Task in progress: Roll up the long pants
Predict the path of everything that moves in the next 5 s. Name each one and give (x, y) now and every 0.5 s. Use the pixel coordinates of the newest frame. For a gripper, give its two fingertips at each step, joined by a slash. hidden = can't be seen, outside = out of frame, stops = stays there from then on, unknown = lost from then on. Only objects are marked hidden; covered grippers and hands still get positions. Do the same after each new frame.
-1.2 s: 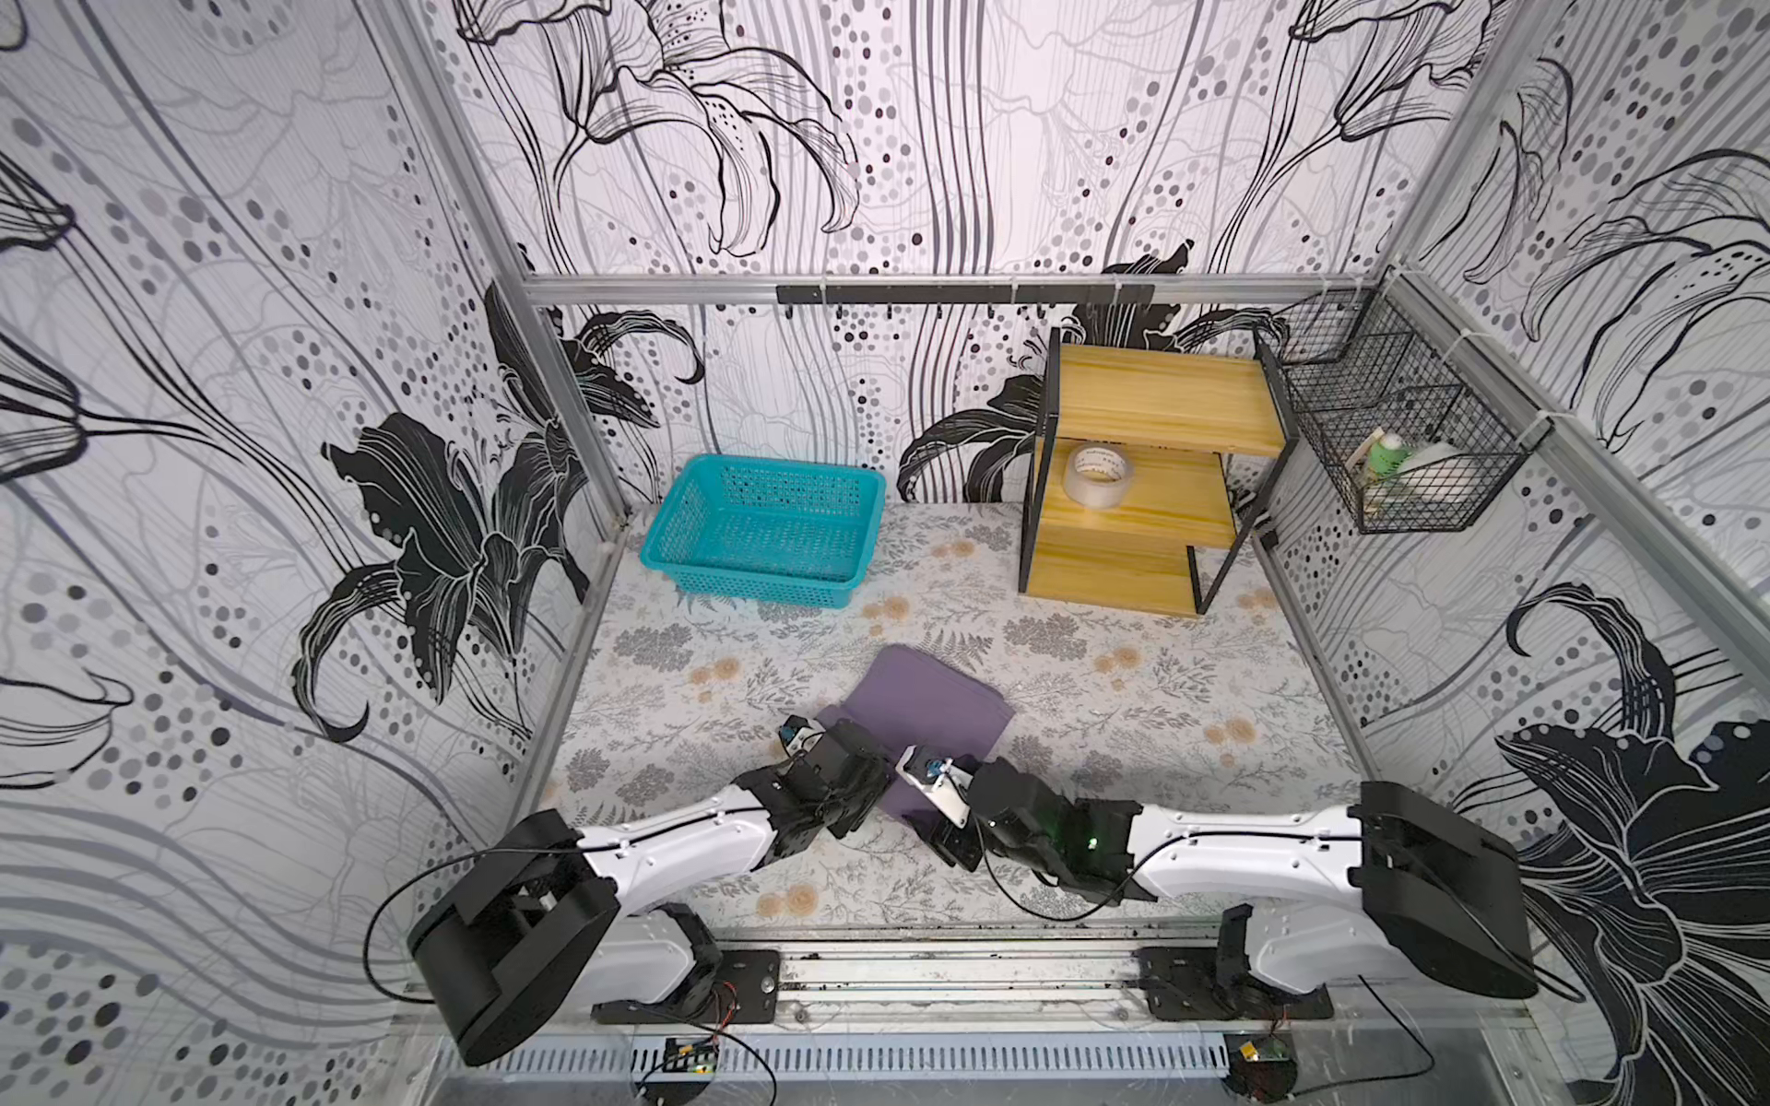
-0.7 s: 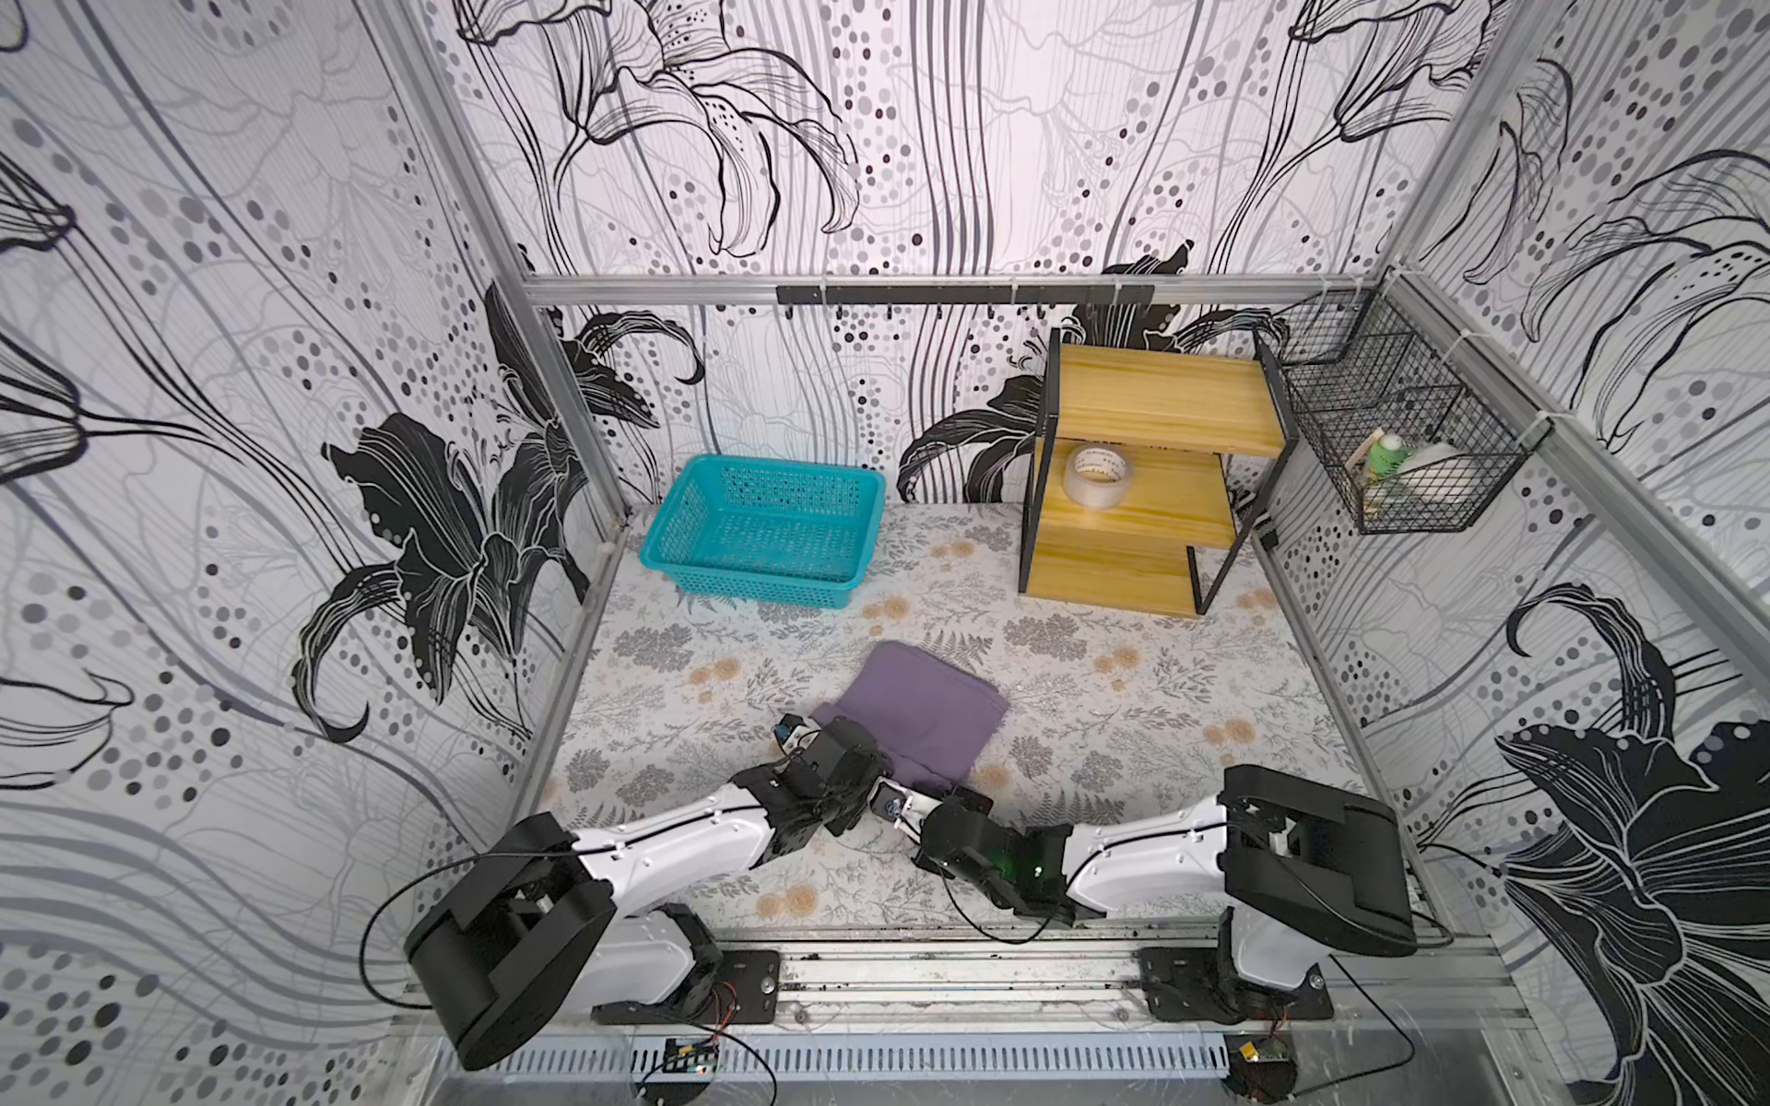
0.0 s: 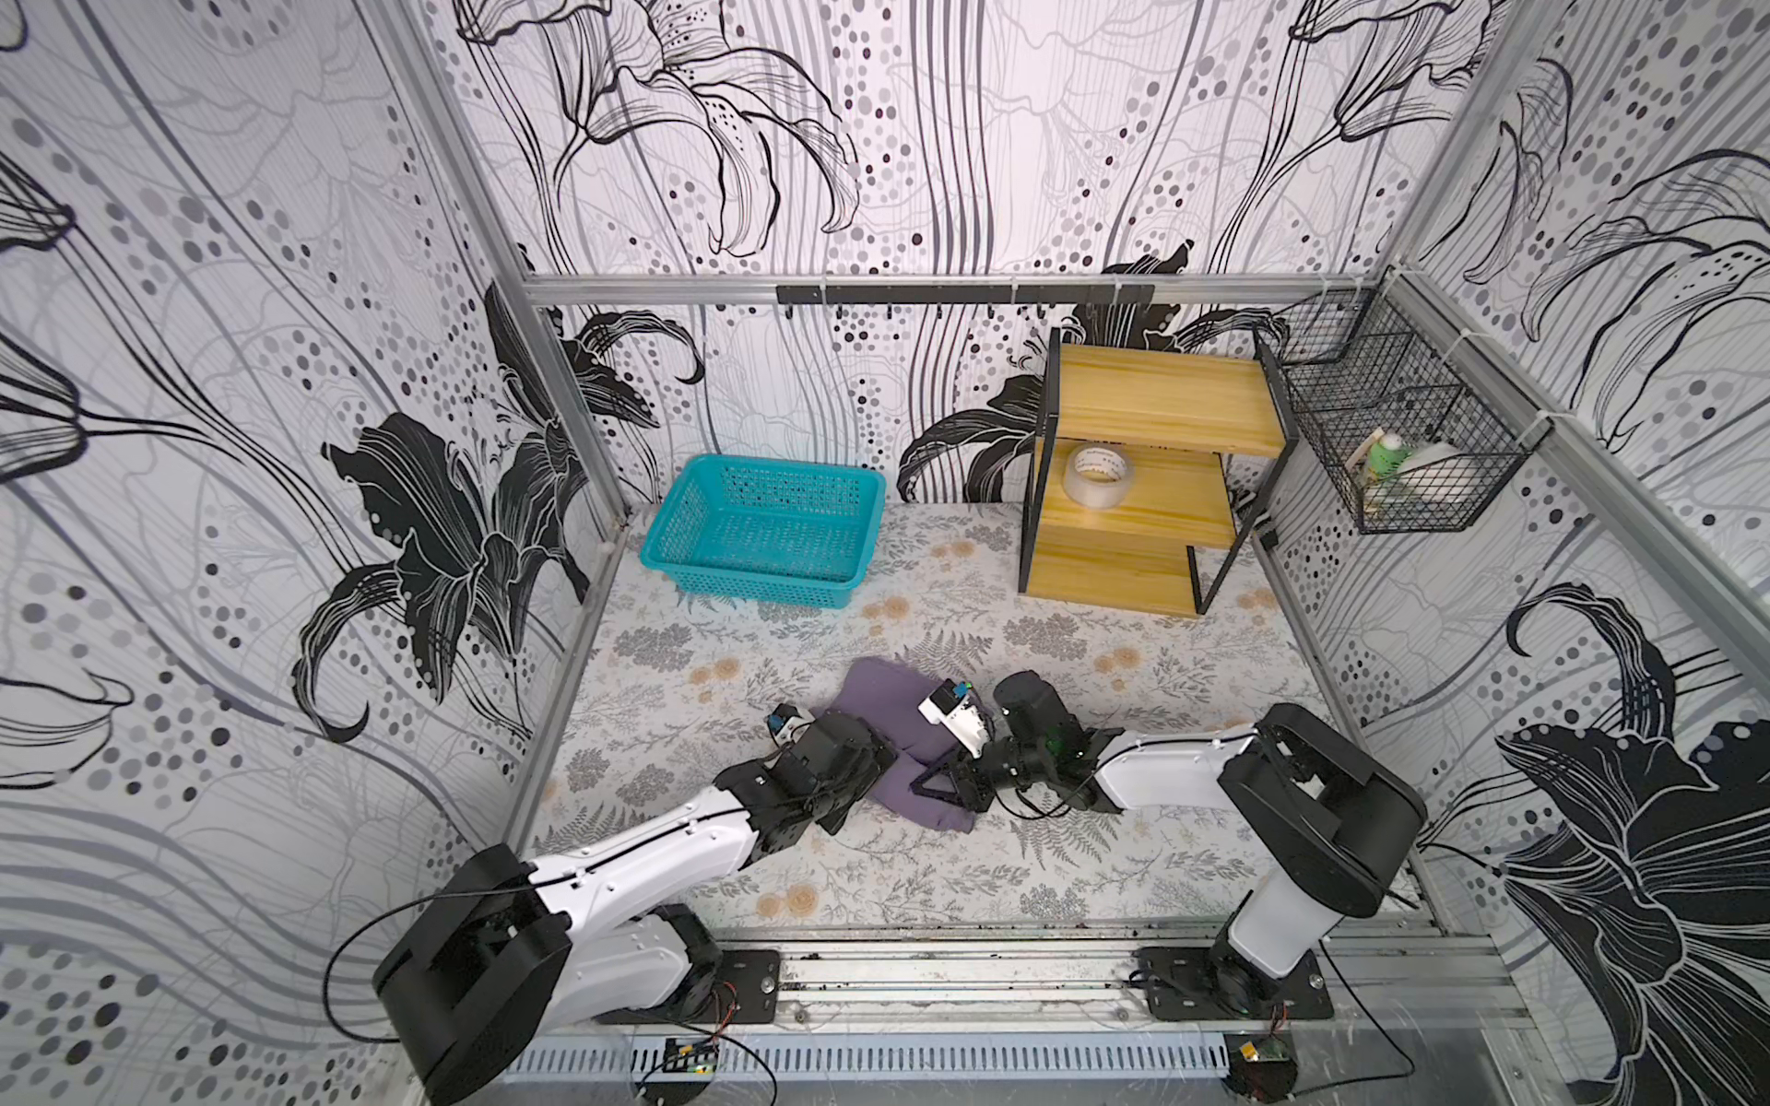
robot's left gripper: (852, 789)/(890, 743) (858, 795)/(894, 754) (860, 791)/(890, 756) (855, 790)/(890, 747) (852, 791)/(894, 740) (863, 795)/(899, 751) (866, 792)/(898, 752) (854, 793)/(894, 742) (872, 793)/(910, 743) (891, 788)/(928, 739) (910, 772)/(938, 731)
robot's right gripper: (914, 788)/(919, 782) (920, 791)/(928, 786) (918, 826)/(944, 779) (910, 804)/(914, 795) (915, 790)/(921, 783) (923, 785)/(942, 778) (926, 819)/(957, 759) (924, 805)/(934, 785) (929, 794)/(938, 786) (942, 787)/(947, 786) (954, 775)/(958, 781)

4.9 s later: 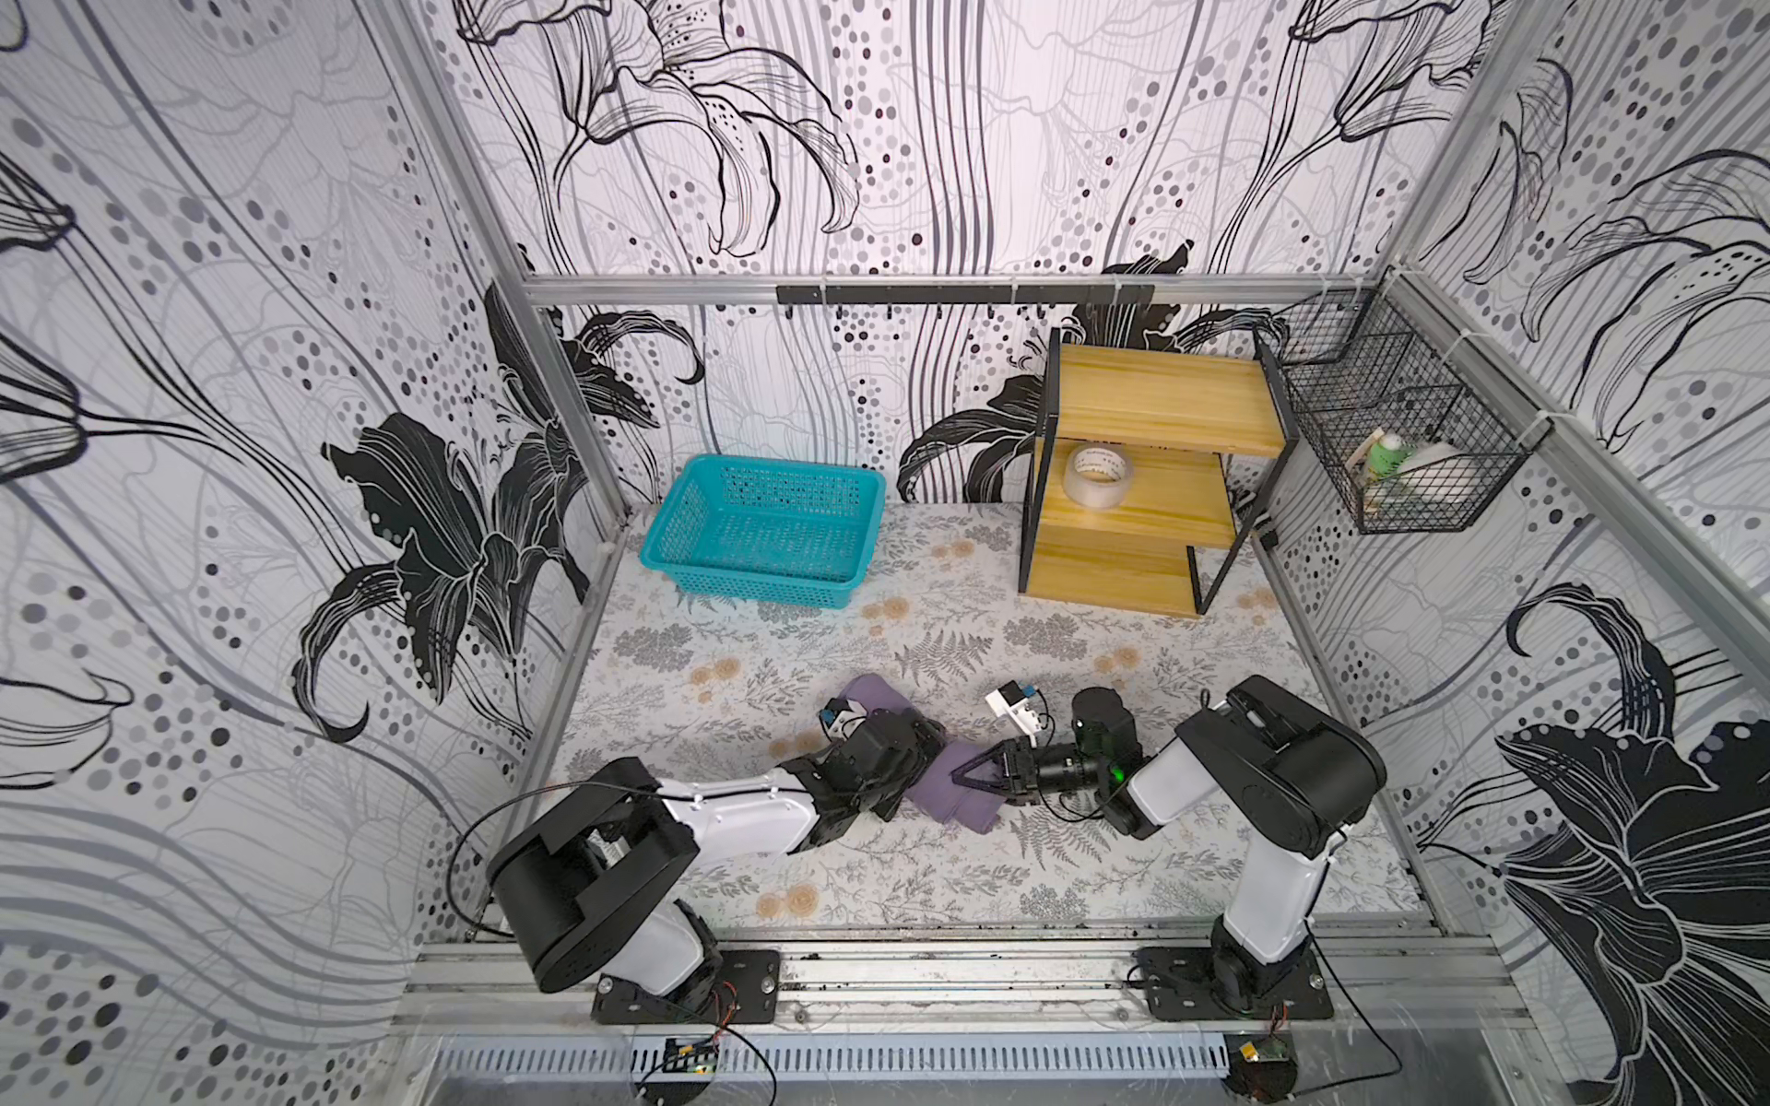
purple long pants: (918, 752) (898, 715) (868, 633) (795, 506) (805, 508) (792, 519) (784, 529) (767, 554) stops
robot's left gripper: (905, 777)/(939, 730) (905, 738)/(926, 708) (843, 646)/(864, 614) (755, 508)/(768, 473) (789, 523)/(798, 495) (771, 539)/(777, 509) (761, 550)/(776, 500) (711, 538)/(725, 479) (631, 629)/(670, 571) (640, 708)/(699, 670) (666, 661)/(731, 639)
robot's right gripper: (954, 778)/(958, 783) (984, 717)/(1013, 722) (1042, 703)/(1087, 706) (1033, 714)/(1080, 715) (1031, 717)/(1081, 719) (1037, 708)/(1089, 714) (1040, 703)/(1094, 711) (1049, 690)/(1102, 698) (1135, 667)/(1203, 684) (1154, 668)/(1220, 674) (1164, 658)/(1232, 665)

